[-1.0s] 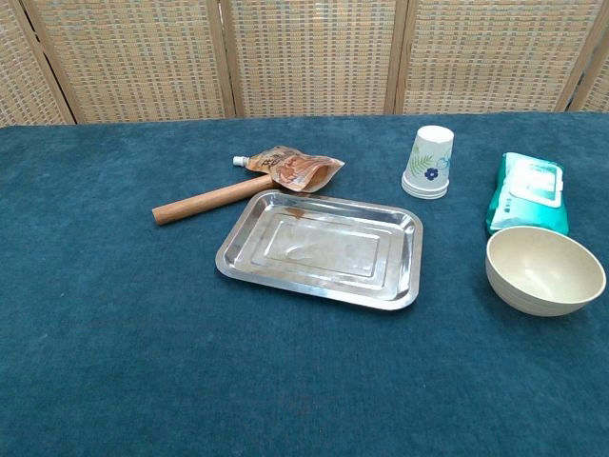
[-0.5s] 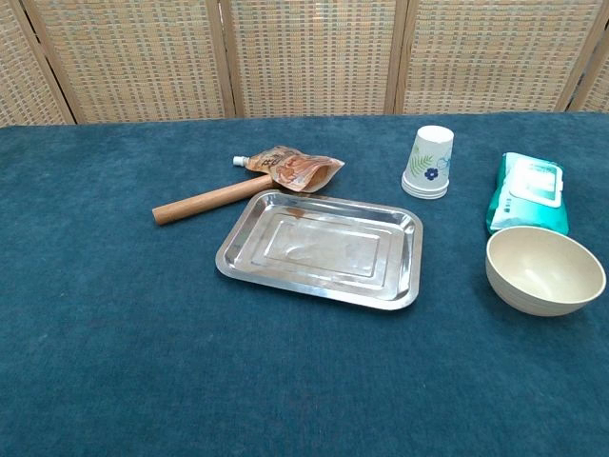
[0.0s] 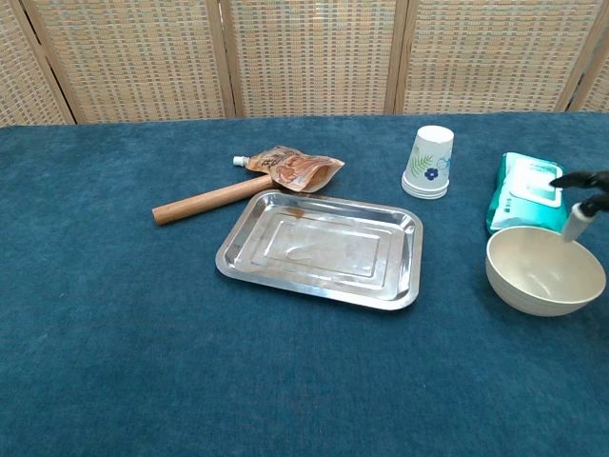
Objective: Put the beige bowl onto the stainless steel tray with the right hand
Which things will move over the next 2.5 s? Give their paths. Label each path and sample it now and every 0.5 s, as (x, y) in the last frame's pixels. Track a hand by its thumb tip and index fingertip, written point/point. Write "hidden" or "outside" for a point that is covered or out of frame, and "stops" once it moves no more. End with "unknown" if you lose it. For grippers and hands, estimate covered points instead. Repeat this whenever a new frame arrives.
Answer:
beige bowl: (545, 270) (543, 269) (501, 234) (391, 186) (310, 202) (318, 211)
five-fingered robot hand: (607, 284)/(566, 238) (568, 315)/(557, 293) (528, 280)/(528, 263) (422, 225)/(418, 208) (344, 230)/(330, 207) (363, 240)/(308, 173)

